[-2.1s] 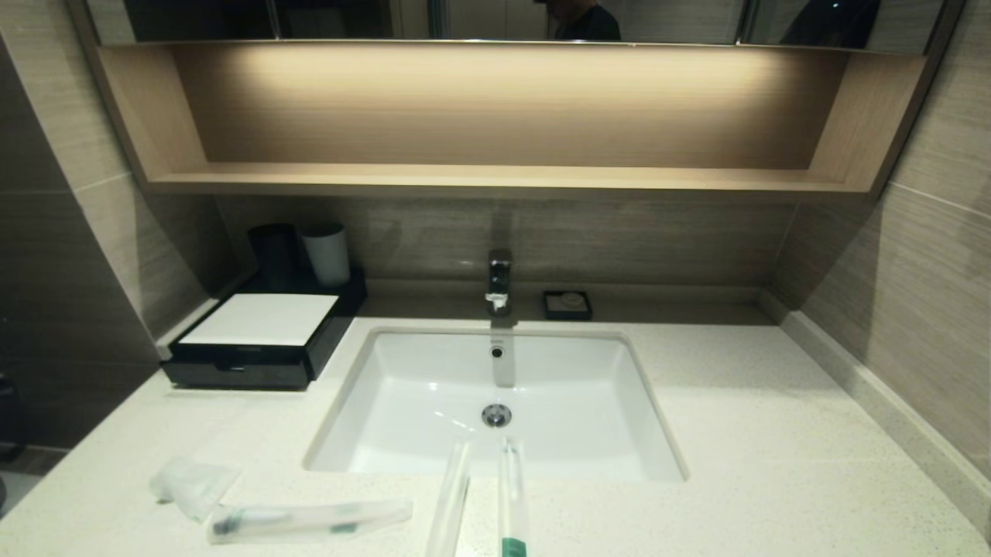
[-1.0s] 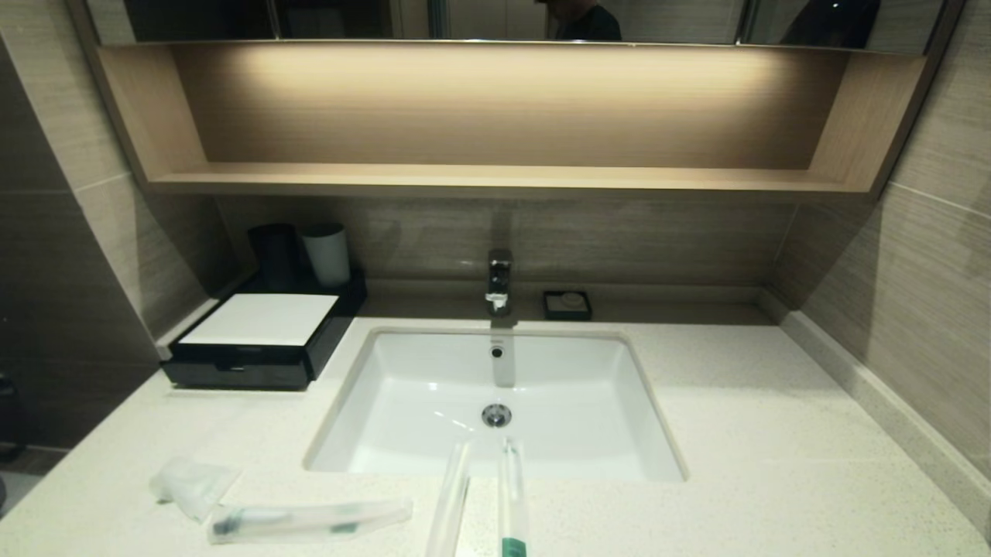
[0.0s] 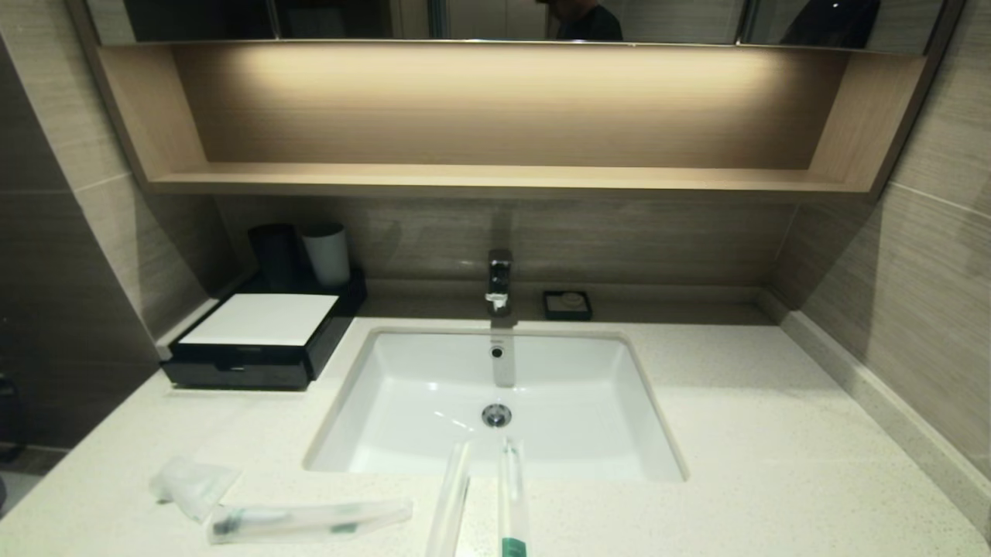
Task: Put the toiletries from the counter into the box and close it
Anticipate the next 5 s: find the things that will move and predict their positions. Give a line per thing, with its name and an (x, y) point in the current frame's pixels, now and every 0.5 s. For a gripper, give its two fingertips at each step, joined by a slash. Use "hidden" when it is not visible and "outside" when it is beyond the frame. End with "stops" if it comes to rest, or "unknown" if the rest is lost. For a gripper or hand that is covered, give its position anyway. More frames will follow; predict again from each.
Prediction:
robot's left gripper: outside outside outside outside outside (42, 385)/(45, 385) (96, 359)/(100, 359) (128, 346)/(130, 345) (163, 344)/(165, 344) (185, 342)/(187, 342) (203, 348)/(205, 348)

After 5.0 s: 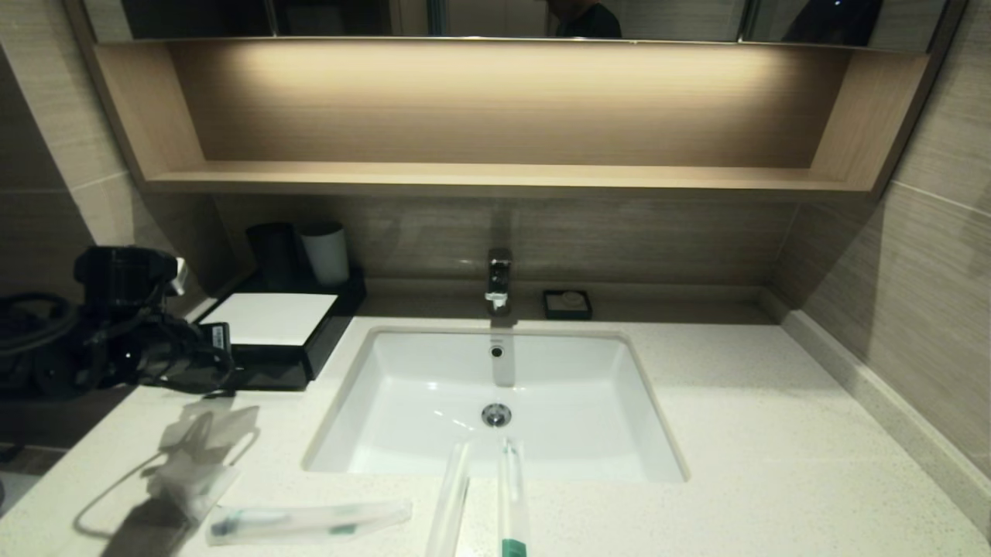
robot's left gripper: (203, 348)/(205, 348) (214, 355)/(216, 354) (221, 361)/(223, 361) (224, 357)/(226, 357) (230, 362)/(232, 362) (232, 361)/(234, 361) stops

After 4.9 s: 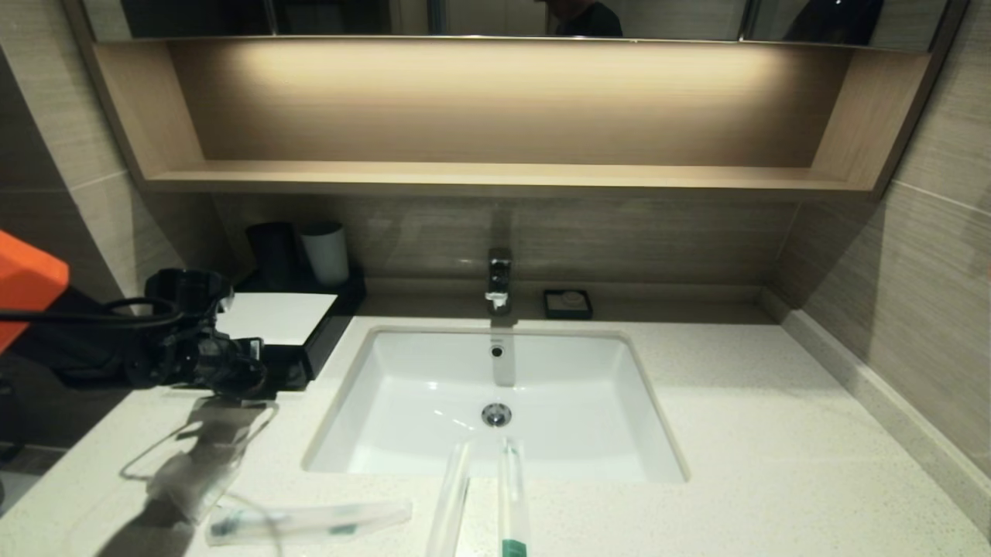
black box drawer: (251, 344) (251, 346) (246, 353) (239, 360) (232, 367) (226, 377) (218, 385) stops
robot's left gripper: (239, 362)/(241, 362) (237, 368)/(239, 368) (235, 378)/(236, 378) (231, 384)/(233, 384) (226, 392)/(228, 392) (217, 401)/(219, 401) (209, 410)/(211, 410) (202, 404)/(204, 404) (178, 365)/(180, 365) (150, 349)/(152, 349) (108, 304)/(111, 305)

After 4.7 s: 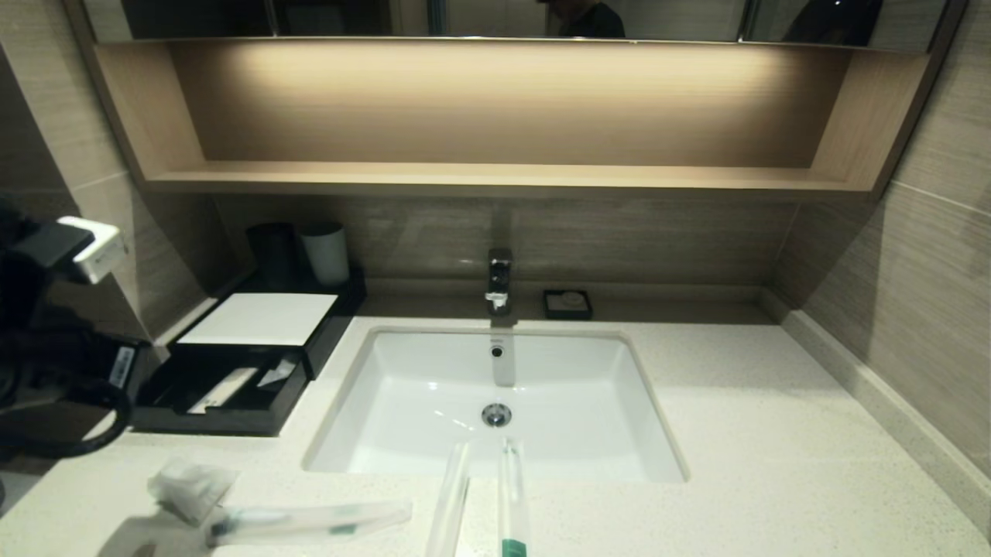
robot's left gripper: (135, 351)/(138, 351) (77, 287)/(80, 288) (62, 344)/(66, 345) (60, 388)/(63, 389) (57, 438)/(61, 438) (99, 484)/(102, 484) (95, 497)/(149, 495) (85, 506)/(176, 498) (100, 510)/(199, 495) (108, 511)/(209, 495) (117, 509)/(217, 493)

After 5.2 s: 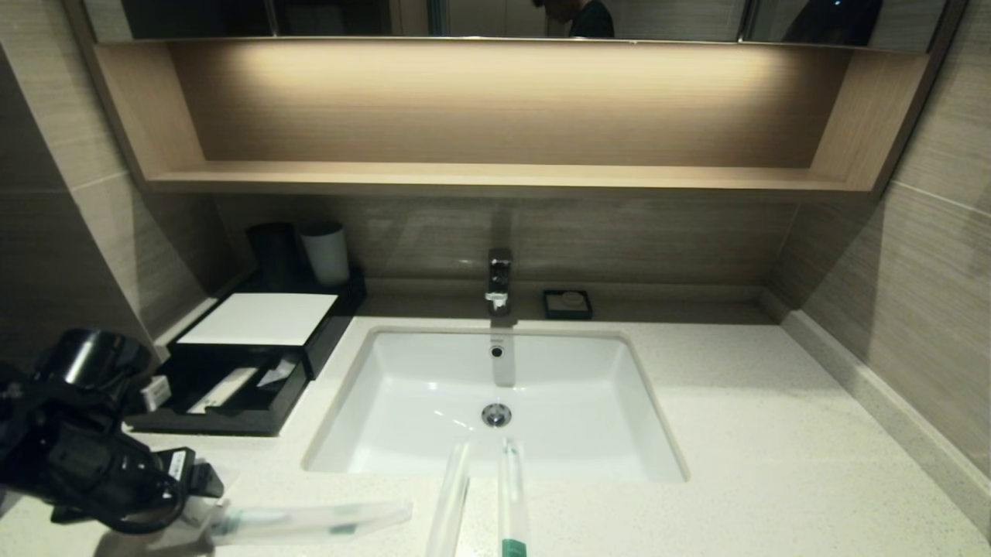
small translucent toiletry packet: (195, 486) (195, 486) (194, 486) (185, 484) (167, 469) (157, 414) (161, 387) (178, 384) (193, 381) (205, 379) (218, 377)
robot's left gripper: (120, 511)/(219, 495) (127, 513)/(224, 497) (147, 509)/(212, 498) (176, 509)/(179, 509) (161, 499)/(163, 499) (143, 443)/(146, 443) (172, 402)/(174, 402) (180, 400)/(182, 400) (194, 400)/(196, 399) (209, 393)/(211, 393) (221, 390)/(223, 390)

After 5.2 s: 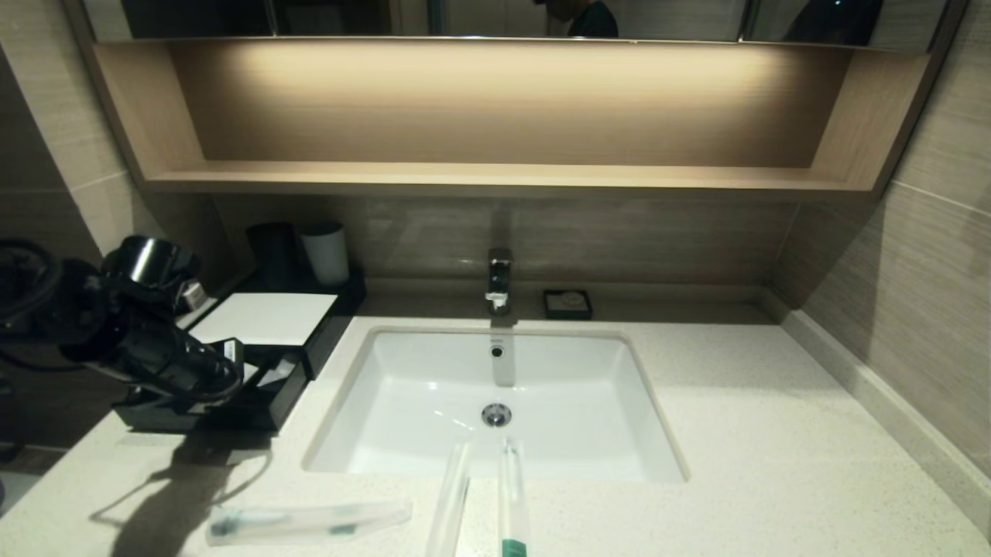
small translucent toiletry packet: (223, 376) (228, 378) (233, 381) (238, 383) stops
robot's left gripper: (225, 391)/(227, 391) (238, 393)/(240, 392) (242, 394)/(244, 394) (245, 397)/(247, 397) (248, 399)/(250, 398) (250, 398)/(254, 397) (230, 400)/(278, 382) (204, 376)/(271, 349) (187, 352)/(238, 330) (233, 339)/(235, 338) (282, 417)/(284, 416)

